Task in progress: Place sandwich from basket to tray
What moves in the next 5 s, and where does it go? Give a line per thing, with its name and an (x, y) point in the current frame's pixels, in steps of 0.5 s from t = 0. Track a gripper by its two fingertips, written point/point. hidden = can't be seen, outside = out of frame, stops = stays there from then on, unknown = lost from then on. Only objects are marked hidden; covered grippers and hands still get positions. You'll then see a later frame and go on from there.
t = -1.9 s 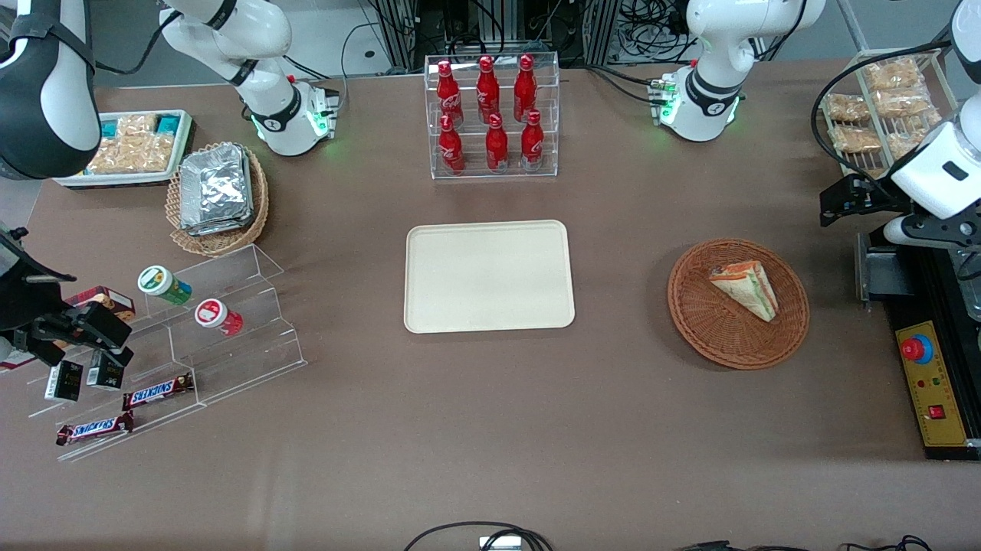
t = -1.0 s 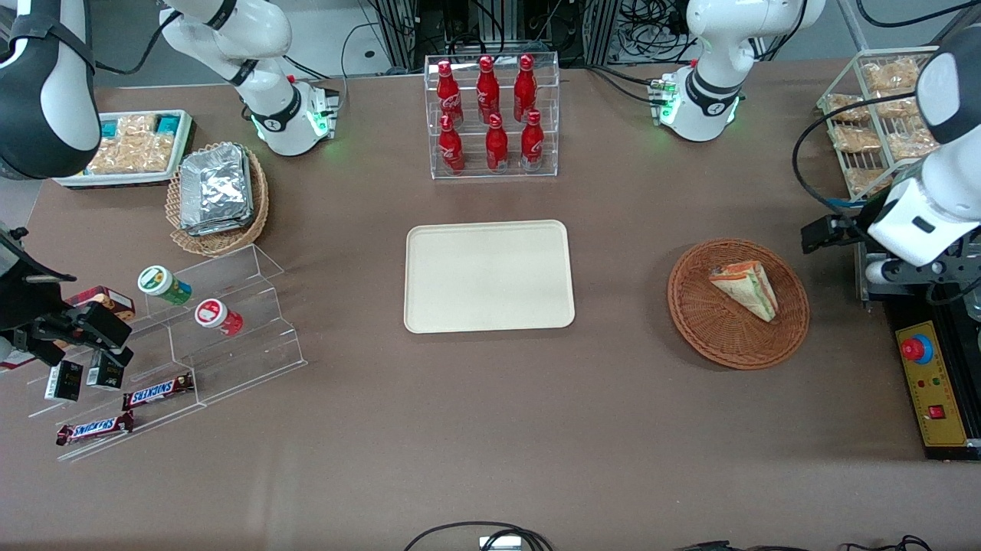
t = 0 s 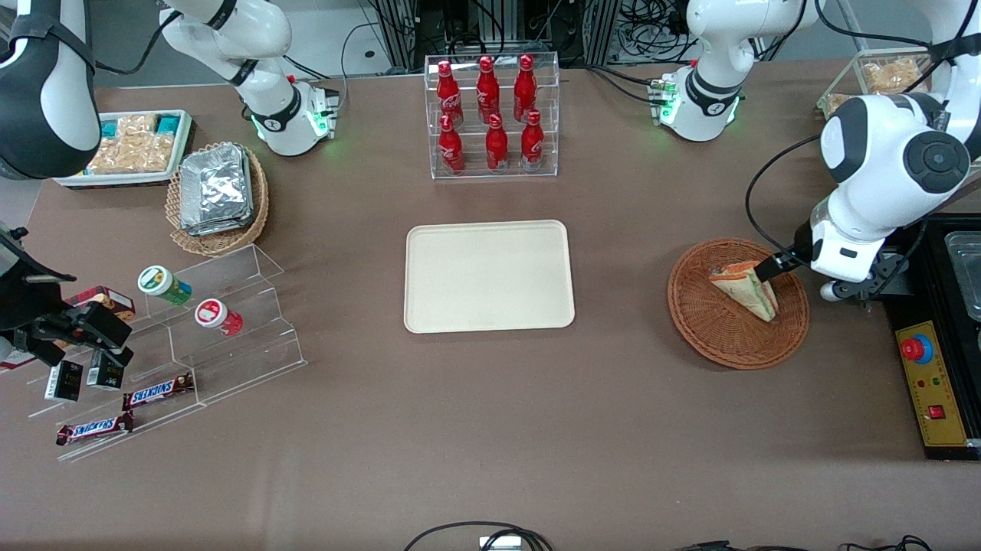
triangular wrapped sandwich: (746, 288) (746, 288) (746, 288) (746, 288) (747, 288) (750, 291) (765, 289) (723, 292) (660, 286) (591, 270) (554, 263)
gripper: (763, 278)/(803, 258) (758, 285)/(793, 262) (745, 292)/(776, 268) (736, 297)/(765, 273) (738, 298)/(761, 277) (745, 295)/(755, 286) (762, 290)/(768, 285) (721, 288)/(729, 284) (653, 275)/(662, 273) (578, 254)/(587, 254) (546, 251)/(555, 252)

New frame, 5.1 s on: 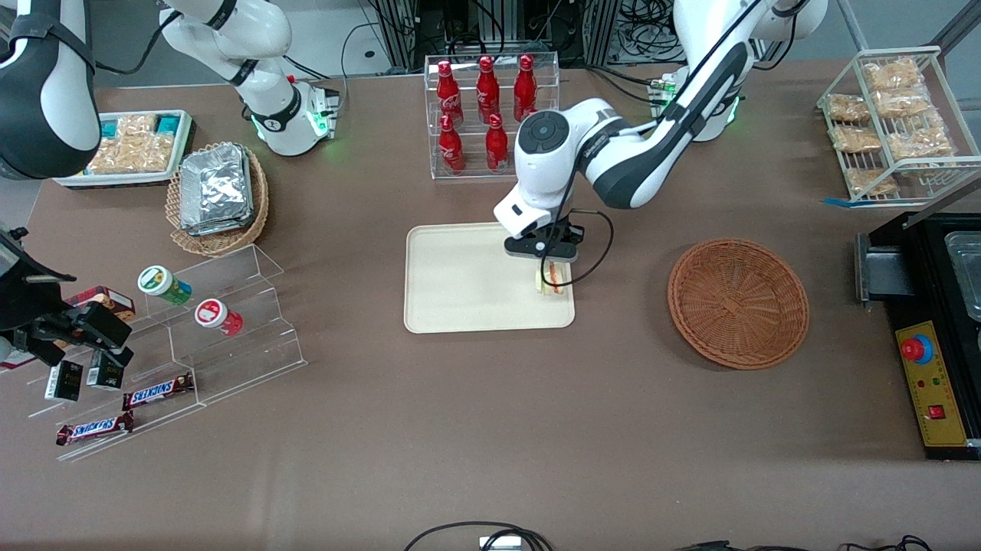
gripper: (545, 253)/(554, 254) (537, 261)/(545, 262) (534, 259)/(541, 260) (522, 259)/(548, 261) (533, 285)/(575, 281) (568, 322)/(613, 310) (618, 344)/(663, 328) (635, 348)/(681, 333) (677, 348)/(727, 334) (760, 334)/(815, 324) (836, 302)/(896, 299)

